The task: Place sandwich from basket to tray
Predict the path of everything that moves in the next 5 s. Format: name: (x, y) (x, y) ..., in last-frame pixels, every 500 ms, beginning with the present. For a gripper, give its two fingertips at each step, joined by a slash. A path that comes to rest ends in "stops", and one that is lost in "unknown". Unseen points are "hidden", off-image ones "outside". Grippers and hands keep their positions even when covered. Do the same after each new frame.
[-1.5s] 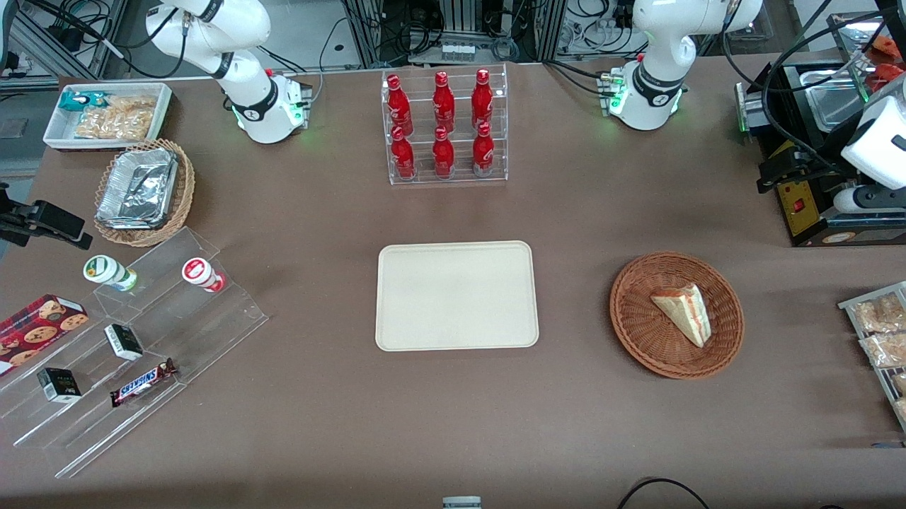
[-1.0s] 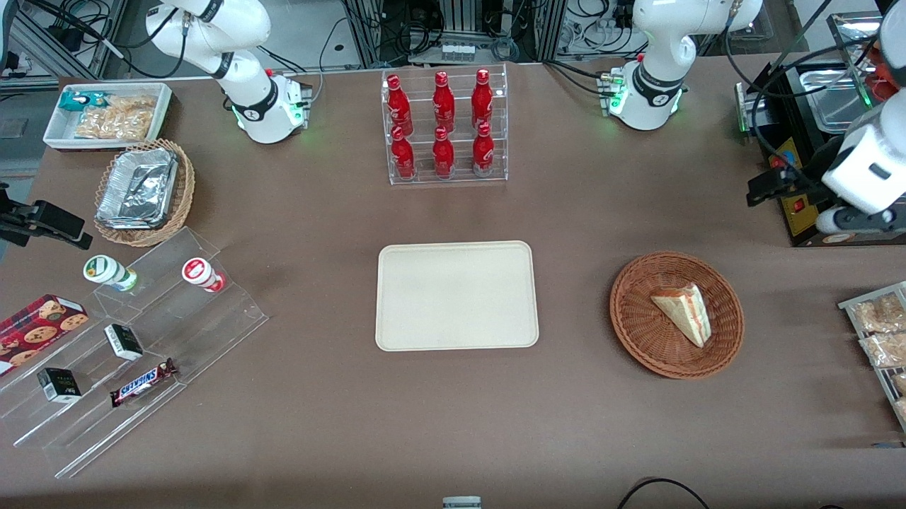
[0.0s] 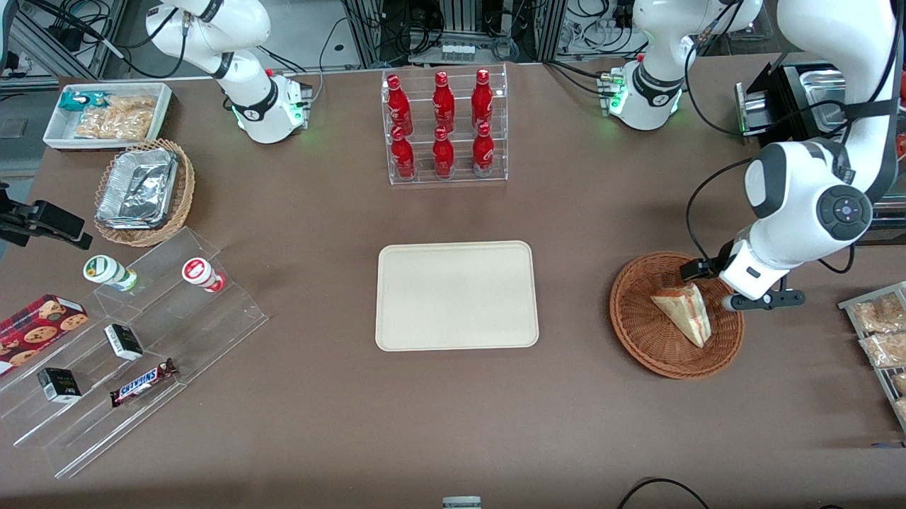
triangular sandwich: (684, 312) (684, 312) (684, 313) (685, 315) (677, 311) (629, 309) (554, 311) (496, 314) (467, 312) (458, 303) (456, 301)
gripper: (686, 278)/(727, 274) (681, 294)/(717, 281) (673, 311)/(700, 288) (669, 312)/(687, 296) (680, 298)/(688, 294) (632, 291)/(639, 291) (549, 294)/(555, 293) (486, 293)/(492, 292) (460, 294)/(466, 293) (453, 285)/(459, 284) (448, 281)/(458, 280)

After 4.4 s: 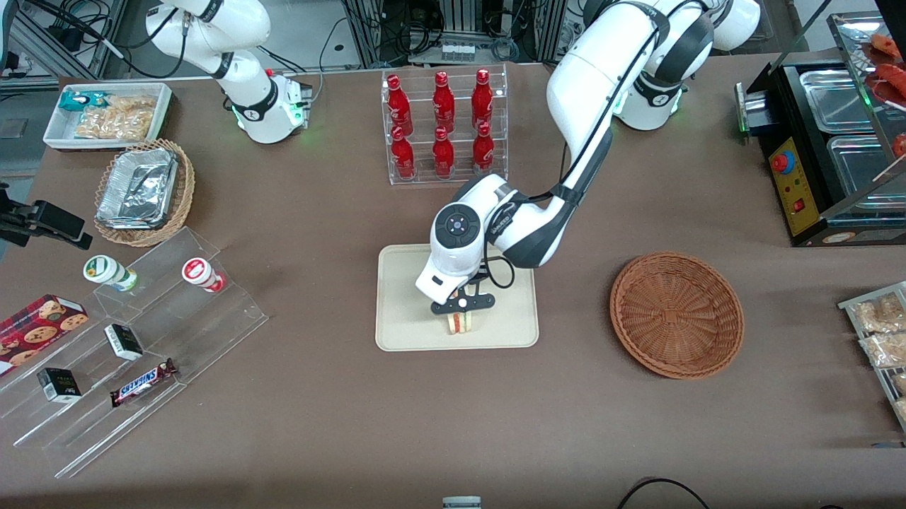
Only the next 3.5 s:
gripper: (453, 287)/(459, 286) (450, 280)/(457, 279) (432, 281)/(464, 277) (463, 272)/(506, 263) (520, 281)/(563, 267) (595, 268)/(641, 258) (657, 242)/(706, 232) (699, 222)/(752, 213)

